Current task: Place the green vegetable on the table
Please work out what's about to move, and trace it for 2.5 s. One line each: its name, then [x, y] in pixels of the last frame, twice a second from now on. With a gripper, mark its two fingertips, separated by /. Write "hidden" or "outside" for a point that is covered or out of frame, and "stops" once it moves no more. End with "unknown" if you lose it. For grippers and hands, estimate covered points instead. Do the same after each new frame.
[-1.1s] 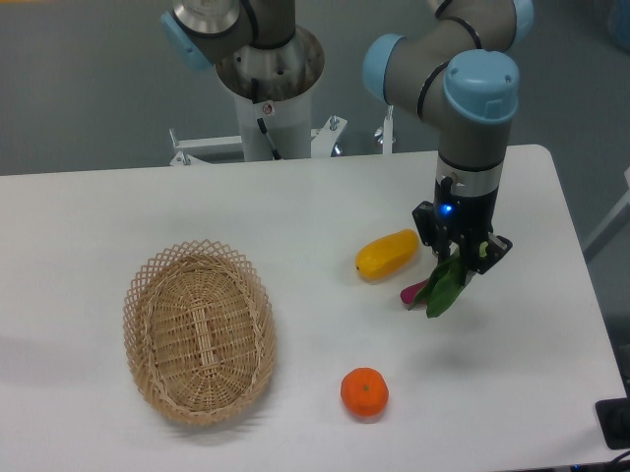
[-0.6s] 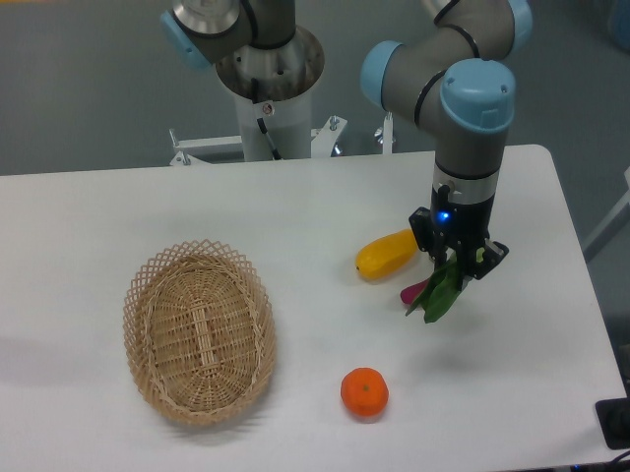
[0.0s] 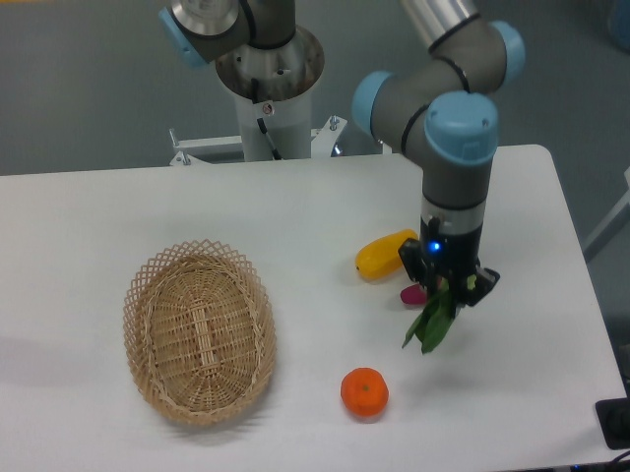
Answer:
green leafy vegetable: [438, 314] [452, 349] [445, 359] [436, 364] [467, 390] [467, 390]
gripper: [455, 312]/[430, 301] [467, 347]/[445, 334] [461, 358]/[439, 345] [464, 358]/[424, 333] [494, 361]/[442, 334] [501, 334]/[448, 304]

